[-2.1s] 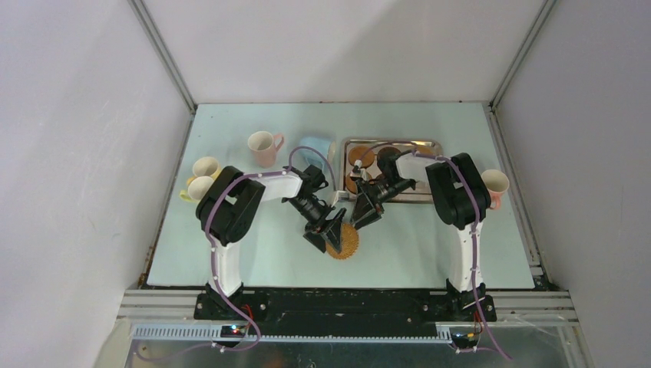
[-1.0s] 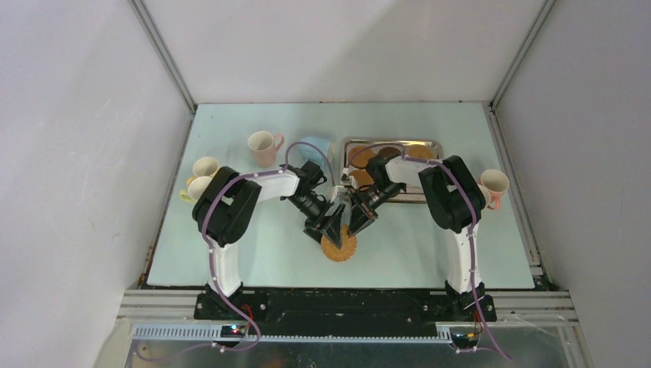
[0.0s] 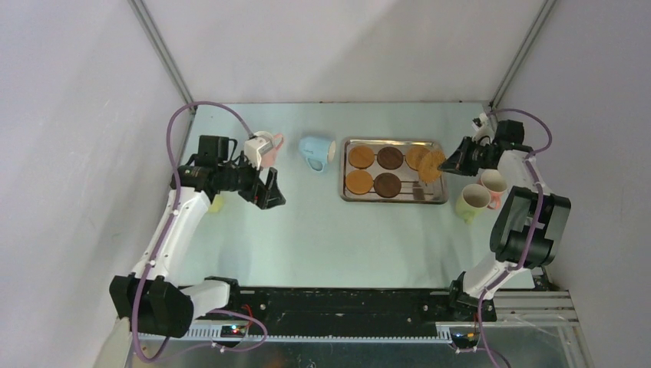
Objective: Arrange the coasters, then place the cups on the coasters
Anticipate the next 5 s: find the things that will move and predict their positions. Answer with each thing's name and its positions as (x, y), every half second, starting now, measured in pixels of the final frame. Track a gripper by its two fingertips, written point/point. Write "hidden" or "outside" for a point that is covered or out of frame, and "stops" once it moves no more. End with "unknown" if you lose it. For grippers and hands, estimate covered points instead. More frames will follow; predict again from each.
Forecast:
woven tan coaster: (431, 167) (429, 173) (422, 179) (421, 182) stops
light green mug: (472, 202) (472, 202) (472, 202) (472, 202) (472, 202) (472, 202) (472, 202) (472, 202) (465, 198) (447, 164) (380, 116)
left gripper: (263, 207)/(284, 202) (263, 210)/(284, 204) (263, 210)/(284, 204) (263, 211)/(284, 204) (262, 212)/(283, 204) (261, 213)/(283, 204) (259, 216)/(281, 204) (258, 217)/(281, 204) (258, 215)/(280, 203) (255, 215)/(275, 204) (255, 227)/(271, 217)
right gripper: (439, 167)/(442, 170) (436, 172)/(439, 175) (428, 177)/(433, 181) (430, 181)/(438, 186) (438, 184)/(446, 188) (447, 187)/(455, 190) (461, 215)/(474, 213) (458, 225)/(476, 222) (467, 217)/(473, 220) (456, 191)/(463, 196) (392, 140)/(398, 142)

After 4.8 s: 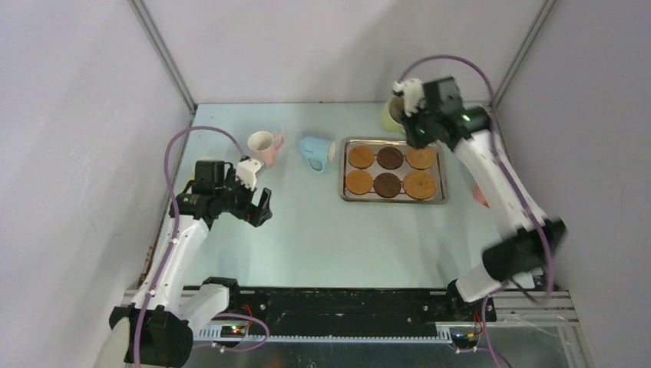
light green mug: (396, 115) (365, 119) (367, 125) (366, 132) (360, 141) stops
salmon pink mug: (492, 188) (492, 188) (492, 188) (492, 188) (492, 188) (492, 188) (492, 188) (492, 188) (492, 188) (491, 187) (480, 175)
right gripper: (409, 142)/(416, 146) (375, 139)/(380, 140) (376, 144)/(382, 145) (374, 148)/(381, 149) (369, 153)/(376, 155) (369, 156)/(375, 158) (369, 158)/(377, 157) (374, 163)/(388, 158) (432, 193)/(449, 190) (477, 212)/(494, 212) (479, 200)/(488, 202)

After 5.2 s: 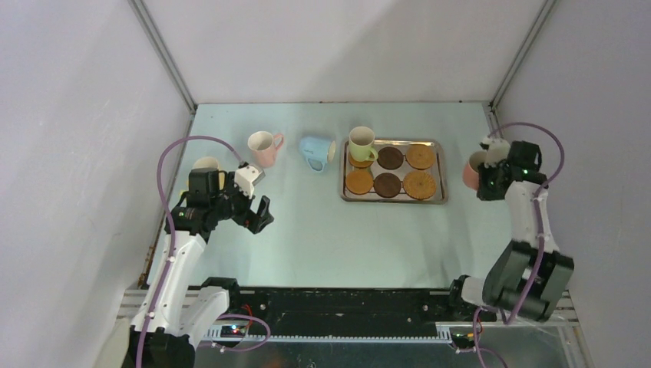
salmon pink mug: (477, 171) (398, 98) (387, 135) (392, 137) (393, 140) (391, 143) (389, 146) (388, 148) (390, 149) (390, 153) (390, 155)
right gripper: (480, 196)/(486, 199) (406, 124)/(412, 127) (396, 151)/(402, 152) (400, 153)/(406, 154) (401, 155)/(407, 156) (400, 158)/(406, 159) (398, 160)/(405, 161) (399, 161)/(405, 162) (402, 162)/(408, 163) (404, 166)/(410, 166) (403, 167)/(409, 167)

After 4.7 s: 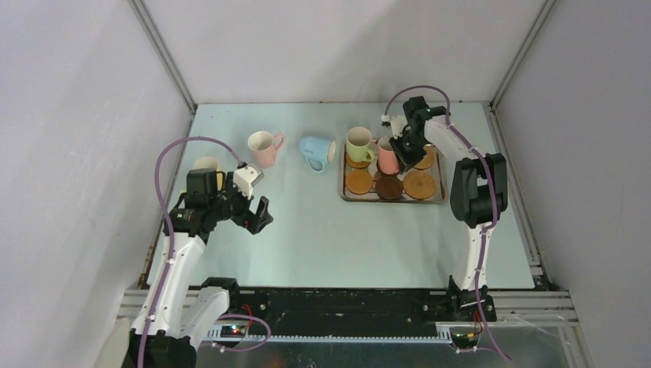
light blue mug: (317, 151) (317, 151) (317, 151) (317, 151) (317, 151) (317, 151) (317, 151) hidden hidden hidden (330, 134)
left gripper: (254, 234)/(273, 220) (254, 234)/(273, 220) (254, 234)/(273, 220) (254, 234)/(273, 220) (254, 235)/(273, 221) (257, 220)/(276, 207) (300, 184)/(317, 175) (323, 178)/(337, 166) (329, 174)/(341, 159) (326, 145)/(336, 137) (325, 128)/(336, 126)
right gripper: (403, 168)/(409, 168) (403, 167)/(409, 167) (402, 169)/(411, 167) (399, 174)/(413, 166) (400, 170)/(412, 161) (398, 149)/(412, 151) (406, 139)/(423, 147) (404, 138)/(422, 147) (397, 138)/(416, 149) stops

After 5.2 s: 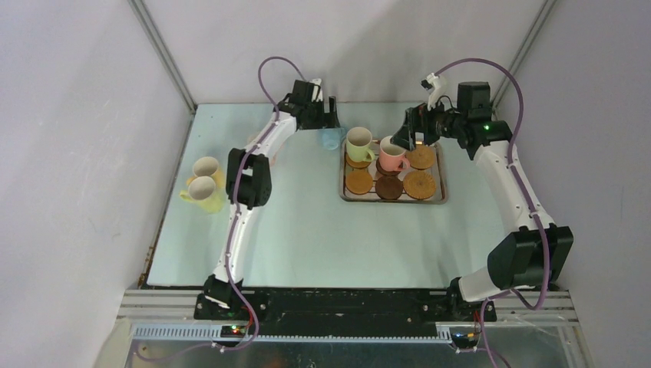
light blue mug: (331, 133) (330, 133) (324, 127) (312, 115) (308, 131) (316, 154) (325, 167) (325, 168) (332, 168) (344, 166) (353, 164)
left gripper: (325, 128)/(339, 126) (321, 135)/(340, 130) (316, 132)/(335, 125) (307, 122)/(322, 114) (306, 141)/(317, 134) (312, 165)/(323, 160) (317, 178)/(331, 174) (319, 179)/(334, 175) (295, 192)/(310, 187) (252, 214)/(267, 207) (226, 227)/(240, 219)
right gripper: (392, 141)/(411, 149) (385, 145)/(404, 153) (381, 147)/(400, 155) (379, 149)/(398, 156) (363, 165)/(384, 166) (346, 181)/(369, 176) (337, 188)/(357, 182) (336, 186)/(349, 183) (344, 182)/(352, 182) (357, 176)/(364, 179) (367, 173)/(374, 178)

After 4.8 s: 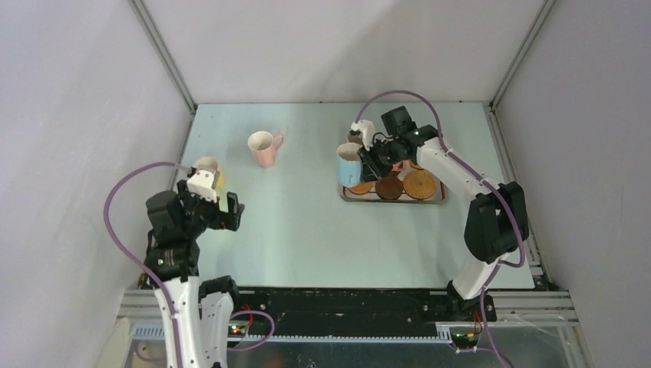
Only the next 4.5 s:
light blue mug: (351, 165) (357, 163) (364, 162) (362, 167) (360, 170) (360, 170) (366, 168) (365, 170) (359, 171) (357, 170)
right gripper: (365, 173)/(372, 178) (371, 174)/(378, 178) (376, 175)/(384, 179) (373, 180)/(381, 184) (372, 183)/(379, 186) (371, 183)/(378, 186) (377, 182)/(385, 185) (375, 183)/(384, 186) (370, 184)/(378, 188) (368, 183)/(375, 186)

